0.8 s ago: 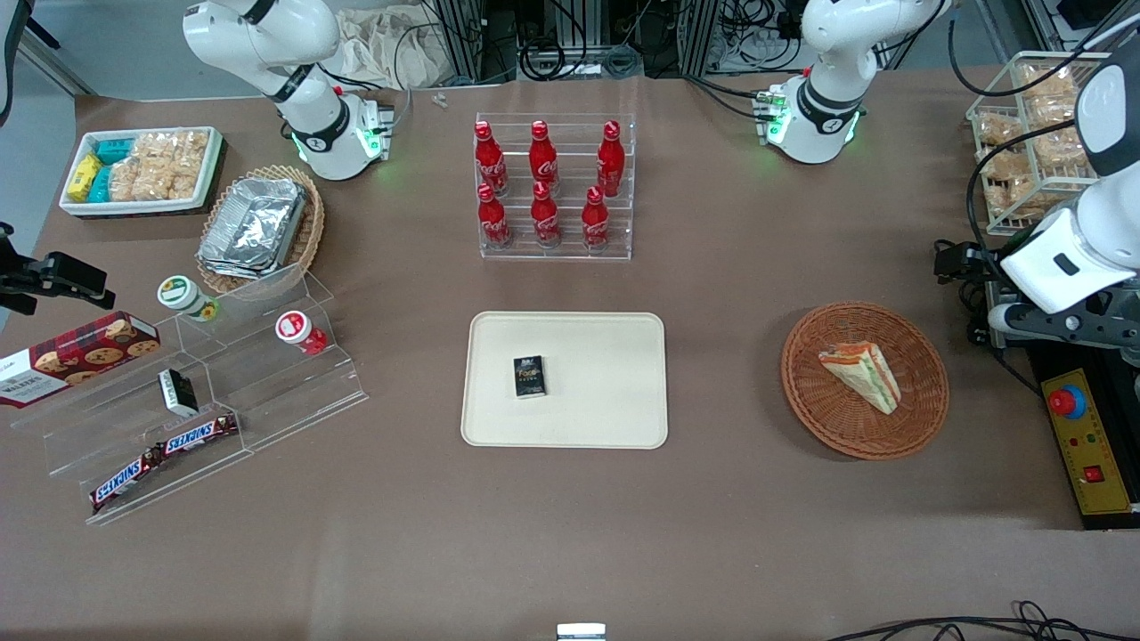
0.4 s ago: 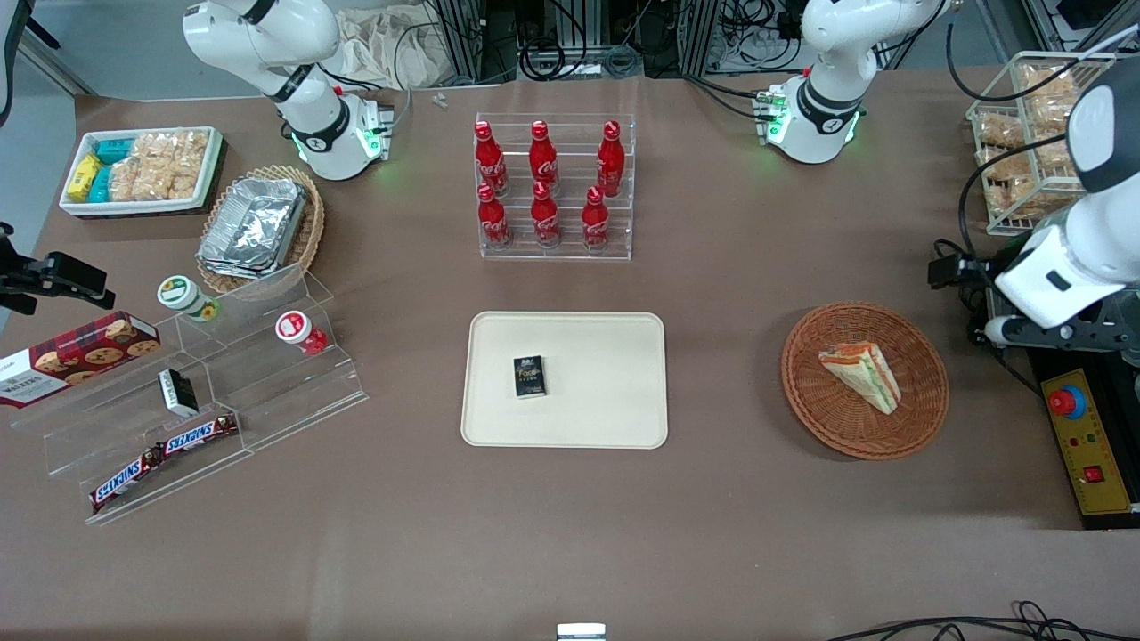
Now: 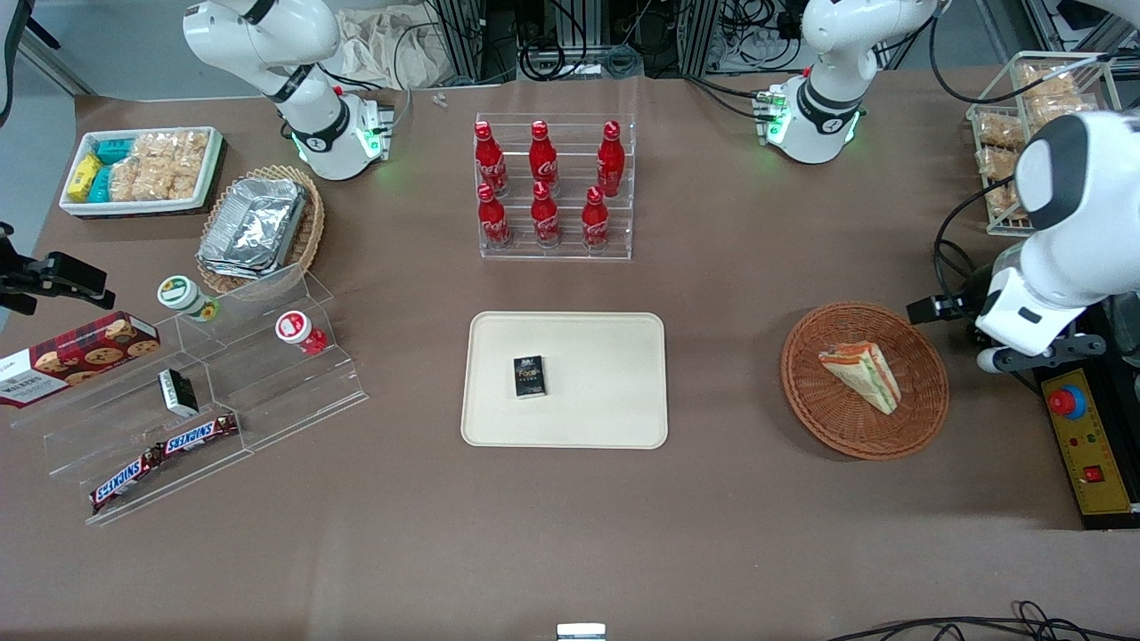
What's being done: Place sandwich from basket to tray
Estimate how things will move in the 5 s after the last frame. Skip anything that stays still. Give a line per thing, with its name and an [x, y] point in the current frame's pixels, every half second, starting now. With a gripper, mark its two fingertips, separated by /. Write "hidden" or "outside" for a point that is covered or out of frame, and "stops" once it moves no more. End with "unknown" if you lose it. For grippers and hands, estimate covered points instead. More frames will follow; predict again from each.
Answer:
wrapped triangular sandwich: [864, 374] [864, 374] [864, 374] [864, 374] [864, 374] [864, 374] [864, 374] [864, 365] [762, 357] hidden [627, 370]
gripper: [915, 327]/[974, 315] [895, 360]/[931, 329] [881, 376]/[906, 338] [875, 376]/[898, 337] [883, 381]/[905, 341] [872, 381]/[893, 342] [864, 378]/[880, 349] [863, 361]/[873, 350] [767, 349]/[775, 343] [655, 349]/[664, 346] [628, 359]/[636, 358]

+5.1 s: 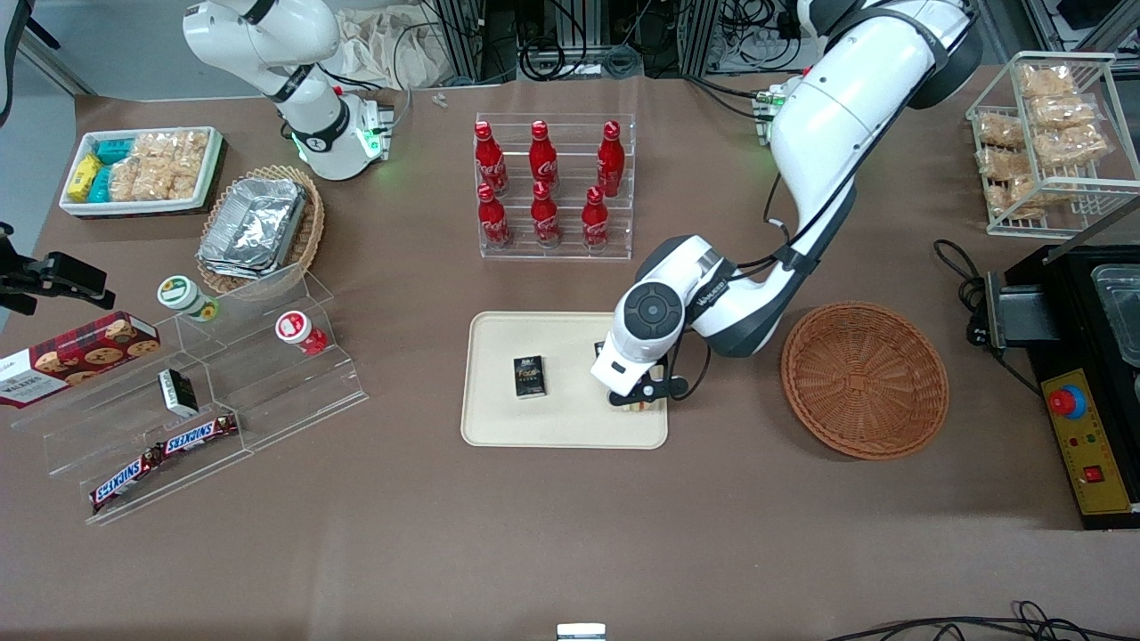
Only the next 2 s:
gripper: [626, 359]/[636, 357] [621, 374]/[663, 364] [737, 365]/[794, 353] [828, 317]/[890, 312] [871, 313]/[933, 310]

